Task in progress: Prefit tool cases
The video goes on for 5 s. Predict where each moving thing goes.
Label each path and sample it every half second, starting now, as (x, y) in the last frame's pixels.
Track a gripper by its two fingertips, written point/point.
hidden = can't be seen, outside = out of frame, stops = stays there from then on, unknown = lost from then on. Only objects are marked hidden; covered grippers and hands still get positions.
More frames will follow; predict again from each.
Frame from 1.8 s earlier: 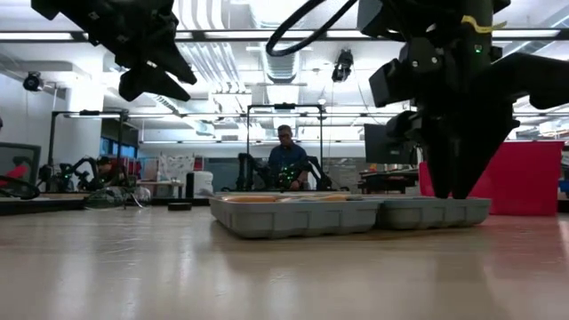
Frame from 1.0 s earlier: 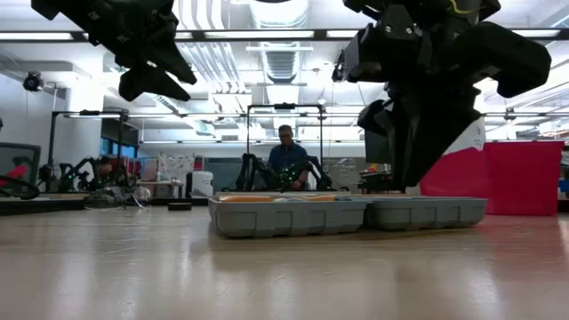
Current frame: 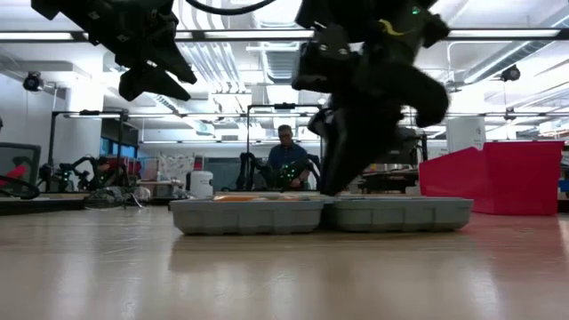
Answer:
robot's left gripper: (189, 99)/(196, 83) (189, 98)/(196, 82) (190, 98)/(197, 82) (190, 98)/(197, 82) (193, 94)/(200, 77) (194, 93)/(202, 76) (196, 92)/(205, 78) (200, 96)/(211, 84) (213, 112)/(224, 101) (226, 109)/(238, 95) (228, 110)/(239, 97)
robot's right gripper: (334, 196)/(327, 195) (300, 183)/(297, 183) (297, 198)/(296, 197) (296, 199)/(297, 199) (282, 156)/(283, 156) (332, 176)/(331, 176) (344, 182)/(342, 181) (322, 175)/(325, 175) (317, 167)/(318, 169) (343, 177)/(338, 180) (350, 186)/(344, 187)

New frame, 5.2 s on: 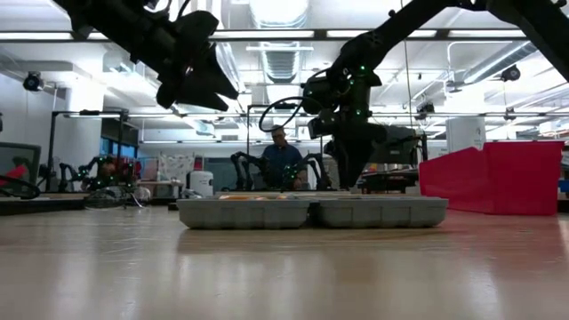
clear-handled tester screwdriver: hidden hidden hidden hidden hidden hidden hidden hidden hidden (343, 160) (356, 168)
robot's left gripper: (228, 108)/(238, 98) (225, 113)/(234, 105) (221, 113)/(232, 105) (204, 110)/(215, 102) (185, 123)/(197, 116) (186, 123)/(197, 115) (186, 123)/(197, 115) (186, 123)/(197, 115) (188, 122)/(199, 113) (190, 120)/(202, 111) (196, 115)/(208, 104)
robot's right gripper: (350, 186)/(344, 187) (359, 185)/(353, 187) (340, 172)/(336, 173) (330, 168)/(325, 168) (350, 185)/(343, 186) (355, 206)/(348, 206) (353, 215)/(350, 214) (353, 197)/(352, 197) (346, 170)/(344, 170) (341, 164)/(337, 164) (337, 162)/(333, 162)

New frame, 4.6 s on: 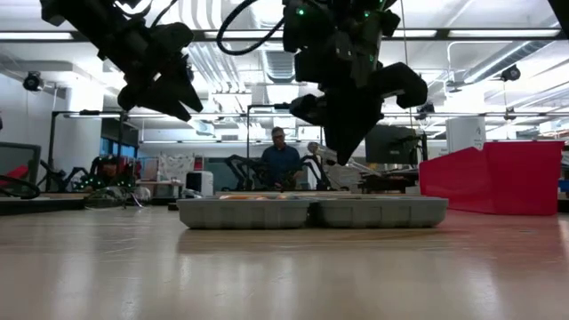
clear-handled tester screwdriver: (343, 160) (359, 170) (375, 180) (379, 187) (375, 182) (367, 149) (353, 131) (334, 150) (333, 172) (327, 174) (332, 184)
robot's left gripper: (191, 120)/(202, 110) (196, 115)/(208, 104) (197, 114)/(210, 102) (199, 113)/(211, 100) stops
robot's right gripper: (340, 163)/(336, 163) (340, 162)/(335, 162) (385, 187)/(379, 187) (387, 193)/(383, 192) (382, 186)/(378, 185) (370, 139)/(366, 138) (353, 139)/(349, 138) (332, 159)/(328, 157) (332, 180)/(327, 178) (326, 182)/(321, 180) (327, 181)/(321, 179)

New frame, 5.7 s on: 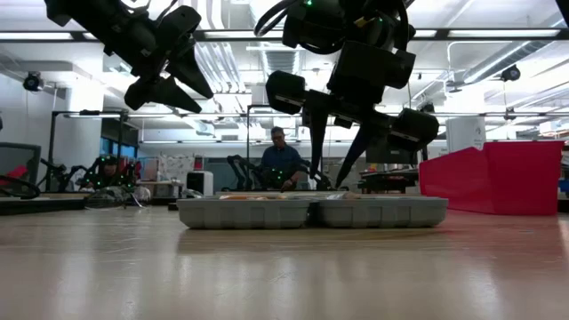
robot's right gripper: (334, 185)/(317, 179) (341, 188)/(317, 181) (333, 178)/(331, 177) (332, 178)/(332, 178) (326, 173)/(326, 173) (330, 179)/(326, 180) (330, 218)/(326, 218) (314, 175)/(312, 176) (322, 182)/(319, 183) (323, 222)/(321, 221) (308, 173)/(306, 174)

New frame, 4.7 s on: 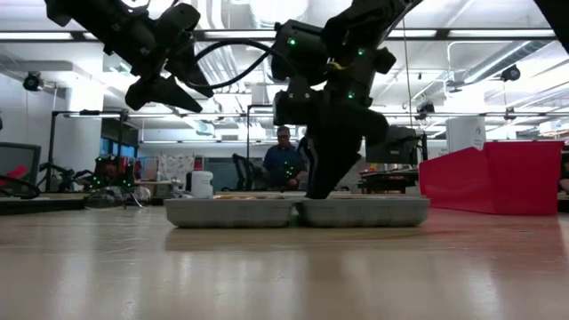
grey plastic tool case: (297, 212) (310, 211) stops
robot's left gripper: (201, 110)/(213, 96) (202, 110)/(214, 96) (201, 109)/(213, 97) (209, 101)/(222, 88) (229, 132)/(244, 121) (258, 148)/(272, 139) (258, 171)/(273, 168) (255, 171)/(269, 168) (264, 167)/(277, 162) (255, 154)/(269, 151) (266, 182)/(281, 181)
robot's right gripper: (322, 224)/(320, 223) (305, 167)/(303, 167) (297, 164)/(296, 165) (298, 163)/(298, 163) (301, 109)/(301, 110) (314, 89)/(315, 91) (333, 69)/(334, 71) (349, 80)/(350, 82) (344, 69)/(345, 72) (353, 78)/(354, 81) (345, 72)/(346, 75)

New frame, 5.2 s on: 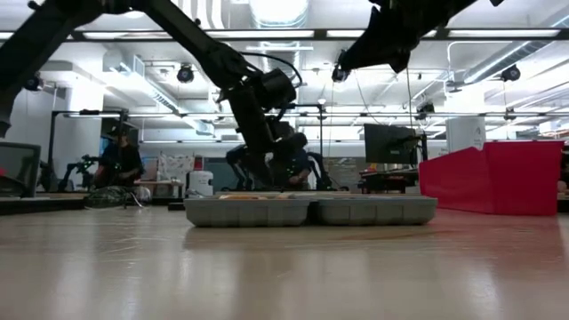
robot's left gripper: (271, 186)/(286, 185) (258, 190)/(272, 193) (255, 192)/(271, 193) (257, 193)/(273, 193) (256, 198)/(272, 197) (251, 203)/(267, 202) (252, 207)/(269, 205) (249, 208)/(266, 207) (242, 209)/(258, 209) (242, 209)/(255, 209) (245, 210)/(247, 210)

